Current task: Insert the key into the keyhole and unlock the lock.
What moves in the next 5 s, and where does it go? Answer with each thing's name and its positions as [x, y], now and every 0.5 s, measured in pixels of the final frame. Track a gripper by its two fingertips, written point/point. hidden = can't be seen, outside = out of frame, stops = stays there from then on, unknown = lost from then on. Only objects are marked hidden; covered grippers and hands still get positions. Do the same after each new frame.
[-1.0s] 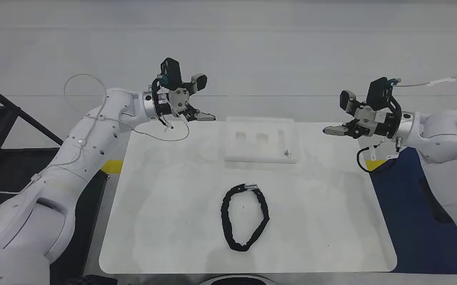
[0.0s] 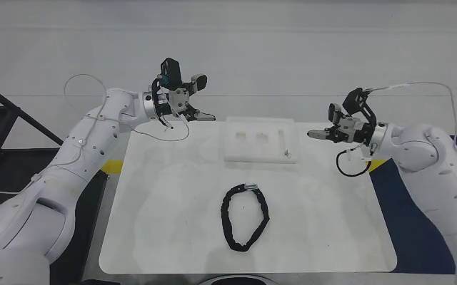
small silver key: [287, 153] [287, 153] hidden hidden hidden hidden [287, 154] [285, 154] [287, 145] [290, 136] [292, 127]
robot's right gripper: [308, 136]/[325, 110] [283, 145]/[308, 135] [270, 154]/[297, 146] [267, 157]/[294, 148] [274, 157]/[289, 153] [279, 155]/[290, 152] [281, 155]/[288, 153] [285, 154]/[285, 153] [288, 142]/[288, 142] [288, 129]/[288, 128] [298, 120]/[298, 120]

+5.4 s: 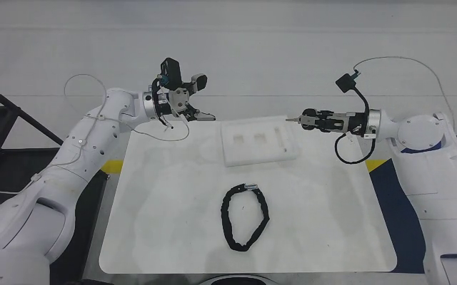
small silver key: [294, 120] [294, 120] [294, 120] [294, 120] [294, 120] [294, 120] [294, 120] [294, 120] [296, 122] [304, 134] [307, 147]
black chain lock: [245, 217] [245, 217] [245, 217] [245, 217] [245, 217] [245, 217] [245, 217] [245, 213] [246, 197] [251, 180] [263, 173]
robot's left gripper: [205, 77]/[215, 119] [226, 122]/[232, 161] [236, 156]/[237, 195] [236, 158]/[236, 196] [242, 162]/[242, 201] [246, 168]/[244, 205] [249, 173]/[248, 201] [251, 186]/[251, 188] [256, 161]/[256, 162] [261, 155]/[261, 157] [274, 150]/[274, 152]
robot's right gripper: [299, 119]/[299, 119] [299, 119]/[299, 119] [299, 119]/[299, 119] [299, 119]/[299, 119] [299, 119]/[299, 119] [299, 119]/[299, 119] [299, 119]/[299, 119] [299, 119]/[299, 119] [299, 119]/[299, 119] [307, 132]/[307, 132] [316, 144]/[316, 143]

